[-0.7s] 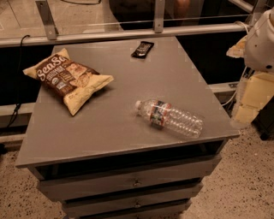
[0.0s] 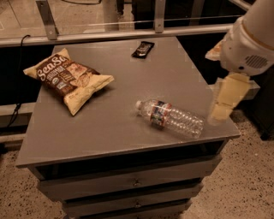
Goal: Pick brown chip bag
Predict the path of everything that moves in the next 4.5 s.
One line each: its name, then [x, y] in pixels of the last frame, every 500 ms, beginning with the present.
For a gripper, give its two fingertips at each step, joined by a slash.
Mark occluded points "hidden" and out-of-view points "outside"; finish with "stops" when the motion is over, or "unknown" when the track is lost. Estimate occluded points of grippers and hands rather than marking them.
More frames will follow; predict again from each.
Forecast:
brown chip bag: [68, 80] [68, 80] [68, 80] [68, 80] [68, 80] [67, 79] [65, 76] [69, 72] [78, 64] [87, 51]
robot gripper with yellow fingers: [215, 123]/[208, 57] [168, 118]/[166, 59] [122, 113]/[124, 61] [100, 112]/[108, 66] [86, 109]/[97, 68] [78, 103]/[90, 73] [78, 96]/[85, 79] [81, 86]/[84, 78] [85, 71]/[87, 65] [89, 52]/[90, 47]

